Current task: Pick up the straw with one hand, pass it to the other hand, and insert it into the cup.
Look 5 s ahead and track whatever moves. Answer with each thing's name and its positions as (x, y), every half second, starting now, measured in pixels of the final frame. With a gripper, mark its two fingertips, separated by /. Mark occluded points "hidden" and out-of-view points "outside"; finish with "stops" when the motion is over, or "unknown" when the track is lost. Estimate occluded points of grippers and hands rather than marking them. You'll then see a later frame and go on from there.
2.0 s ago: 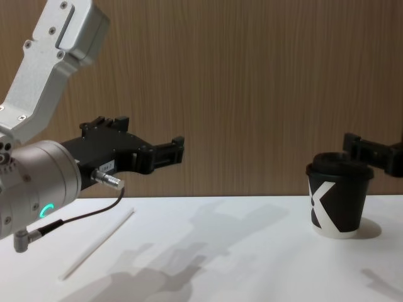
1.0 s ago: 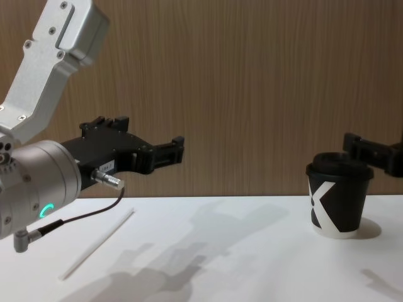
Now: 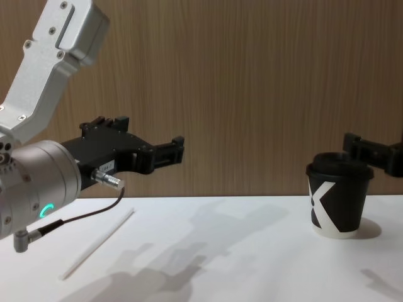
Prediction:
left gripper: (124, 123)/(179, 143) (123, 123)/(179, 144) (113, 133)/(171, 151) (84, 154)/(146, 169) (48, 183)/(114, 193) (22, 214)/(91, 217) (22, 223)/(90, 222) (22, 231)/(89, 228) (28, 237)/(93, 233) (37, 243)/(99, 243) (42, 252)/(103, 252)

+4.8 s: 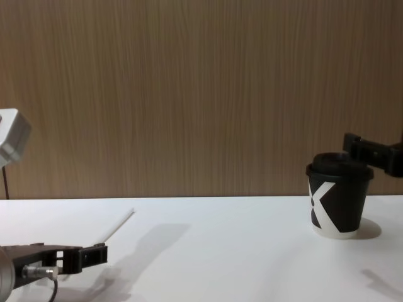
white straw: (97, 244) (97, 244) (97, 244) (97, 244) (97, 244) (97, 244) (97, 244) (97, 243) (96, 242) (95, 240) (103, 218)
left gripper: (40, 250)/(101, 251) (45, 254)/(106, 253) (48, 257)/(110, 255) (49, 259)/(108, 256) (52, 259)/(101, 257) (57, 259)/(97, 258) (60, 259)/(95, 258) (69, 260)/(90, 260) (78, 260)/(85, 261) (78, 259)/(85, 260) (83, 238)/(90, 239)

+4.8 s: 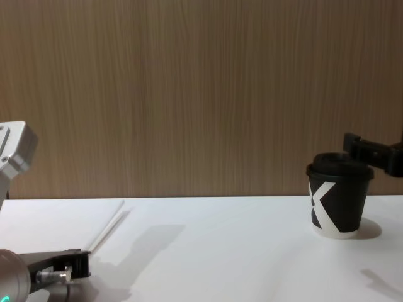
white straw: (95, 238) (115, 189) (135, 140) (155, 91) (189, 74) (216, 66) (238, 65) (254, 68) (259, 68) (261, 69) (263, 69)
left gripper: (78, 257)/(85, 257) (91, 210)/(97, 211) (103, 163)/(110, 165) (116, 116)/(122, 118) (146, 98)/(153, 100) (172, 91)/(178, 93) (193, 91)/(200, 93) (209, 93)/(215, 96) (214, 94)/(220, 97) (216, 95)/(222, 97) (218, 95)/(224, 98)
right gripper: (347, 142)/(402, 135) (347, 142)/(402, 135) (347, 142)/(402, 135) (347, 142)/(402, 135) (347, 142)/(402, 135) (347, 142)/(402, 135) (347, 142)/(402, 135) (347, 142)/(402, 135) (344, 134)/(400, 130) (341, 125)/(396, 124) (337, 110)/(390, 116)

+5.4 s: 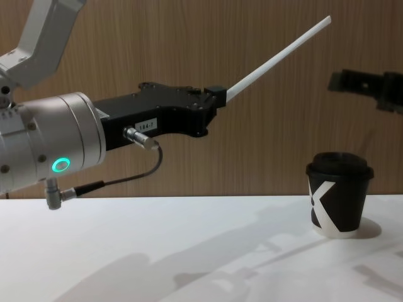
right gripper: (332, 82)/(380, 103) (315, 59)/(358, 86) (307, 41)/(344, 78) (294, 35)/(329, 76) (280, 31)/(313, 76) (267, 28)/(297, 76) (261, 28)/(291, 76) (258, 28)/(288, 76) (256, 29)/(283, 74) (261, 41)/(275, 65) (269, 51)/(272, 57)

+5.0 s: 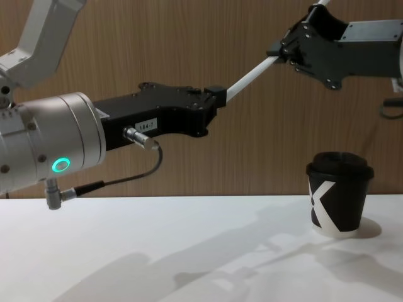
white straw: (264, 65) (264, 65) (262, 62) (271, 45) (290, 26) (310, 18) (328, 33) (347, 51) (357, 63) (359, 71) (359, 79)
left gripper: (218, 95)/(224, 98) (217, 94)/(227, 98) (210, 90)/(239, 101) (202, 87)/(249, 105) (198, 86)/(251, 106) stops
right gripper: (269, 51)/(272, 57) (269, 50)/(272, 57) (265, 47)/(269, 52) (271, 30)/(274, 34) (288, 9)/(293, 13) (307, 2)/(312, 3) (324, 18)/(330, 18) (342, 37)/(348, 36) (352, 51)/(357, 50) (354, 61)/(360, 60) (353, 69)/(359, 68)

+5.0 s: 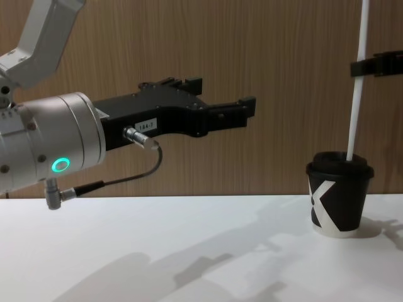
white straw: (359, 79) (354, 83) (349, 86) (348, 108) (347, 131) (346, 153) stops
left gripper: (198, 86)/(251, 106) (198, 86)/(251, 106) (198, 86)/(251, 106) (198, 83)/(251, 103) (198, 80)/(251, 100) (198, 77)/(251, 98) (200, 61)/(254, 81) (202, 44)/(257, 65) (200, 32)/(254, 55) stops
right gripper: (353, 69)/(359, 68) (349, 75)/(355, 74) (344, 79)/(350, 77) (335, 78)/(354, 74) (327, 77)/(358, 70) (319, 76)/(362, 67) (312, 68)/(354, 58) (306, 61)/(345, 50) (295, 61)/(334, 49) (287, 63)/(328, 50) (285, 64)/(325, 51)

